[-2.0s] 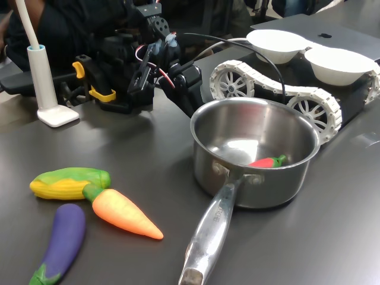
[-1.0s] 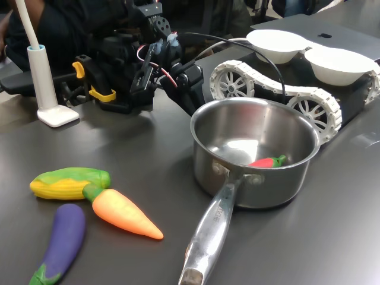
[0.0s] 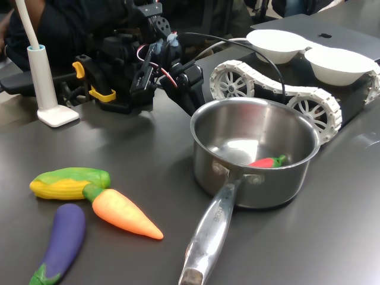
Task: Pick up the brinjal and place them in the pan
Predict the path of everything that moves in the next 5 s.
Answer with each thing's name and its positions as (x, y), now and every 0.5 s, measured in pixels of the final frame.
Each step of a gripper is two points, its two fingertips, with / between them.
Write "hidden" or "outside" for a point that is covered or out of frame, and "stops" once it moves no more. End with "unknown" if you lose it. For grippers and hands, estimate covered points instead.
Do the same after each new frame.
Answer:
black robot gripper: (198, 119)/(202, 117) (198, 117)/(203, 115) (194, 107)/(198, 106) (195, 92)/(199, 90) (194, 83)/(198, 80) (191, 77)/(194, 74) (176, 80)/(180, 77) (162, 83)/(166, 79) (148, 85)/(152, 81) (136, 98)/(140, 93) (123, 107)/(128, 102)

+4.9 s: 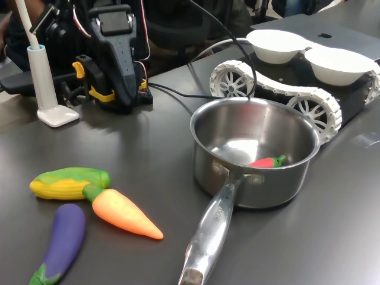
black robot gripper: (126, 106)/(131, 102) (109, 112)/(114, 102) (89, 129)/(98, 121) (70, 140)/(83, 133) (54, 154)/(75, 147) (38, 172)/(70, 165) (17, 190)/(59, 184) (0, 208)/(49, 200) (8, 217)/(60, 209) (33, 221)/(82, 213) (44, 220)/(94, 211)

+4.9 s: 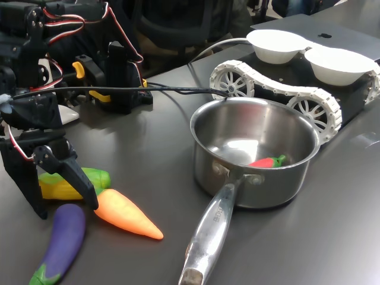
purple toy eggplant: (61, 246) (61, 246) (61, 246) (60, 247) (56, 247) (49, 246) (41, 239) (28, 208) (32, 157) (48, 108) (81, 71)
black robot gripper: (45, 219)/(95, 209) (43, 227)/(92, 218) (44, 235)/(89, 228) (47, 240)/(86, 237) (48, 239)/(78, 241) (47, 236)/(67, 241) (40, 227)/(58, 236) (28, 195)/(43, 207) (32, 142)/(44, 158) (48, 92)/(59, 107) (79, 54)/(91, 66)

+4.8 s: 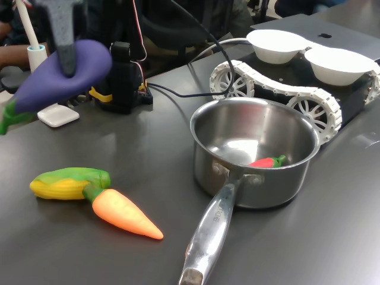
purple toy eggplant: (59, 80) (113, 58) (167, 35) (217, 37) (246, 62) (251, 83) (250, 96) (259, 117) (271, 139) (260, 153) (251, 159)
red toy chili pepper: (265, 164) (265, 164) (265, 164) (265, 164) (265, 164) (265, 164) (265, 164) (261, 163) (257, 161) (249, 160) hidden
black robot gripper: (58, 63)/(69, 77) (111, 41)/(123, 50) (165, 19)/(177, 23) (213, 24)/(226, 25) (240, 54)/(257, 51) (244, 74)/(261, 74) (244, 87)/(260, 88) (246, 91)/(265, 82) (249, 93)/(271, 71) (249, 83)/(273, 48) (249, 63)/(270, 22)

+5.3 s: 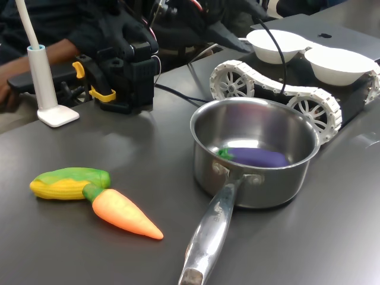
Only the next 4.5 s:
black robot gripper: (249, 52)/(267, 17) (236, 29)/(250, 14) (227, 15)/(236, 11) (222, 30)/(227, 26) (214, 69)/(219, 65) (205, 107)/(210, 105) (201, 113)/(206, 111) (197, 118)/(202, 115) stops

